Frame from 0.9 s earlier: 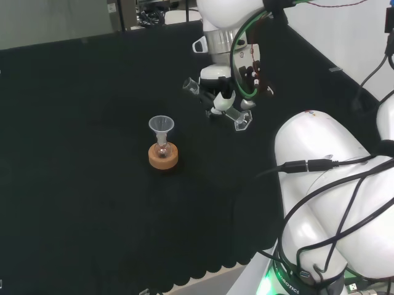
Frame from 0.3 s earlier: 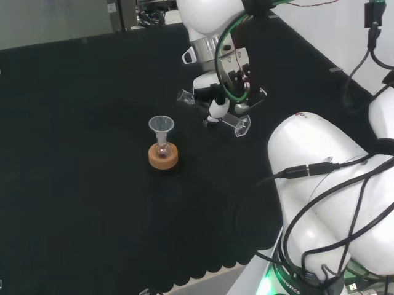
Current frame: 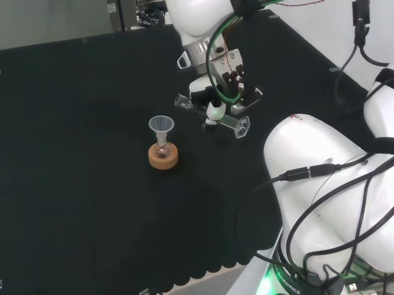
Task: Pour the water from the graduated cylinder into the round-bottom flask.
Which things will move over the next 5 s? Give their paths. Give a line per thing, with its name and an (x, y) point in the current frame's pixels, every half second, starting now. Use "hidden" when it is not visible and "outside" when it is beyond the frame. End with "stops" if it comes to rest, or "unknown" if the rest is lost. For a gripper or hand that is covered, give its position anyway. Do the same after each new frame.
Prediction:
robot's hand: (210, 129) (209, 131) (211, 131) (212, 130) (214, 127) (210, 127) (211, 125) (210, 124) (211, 123) stops

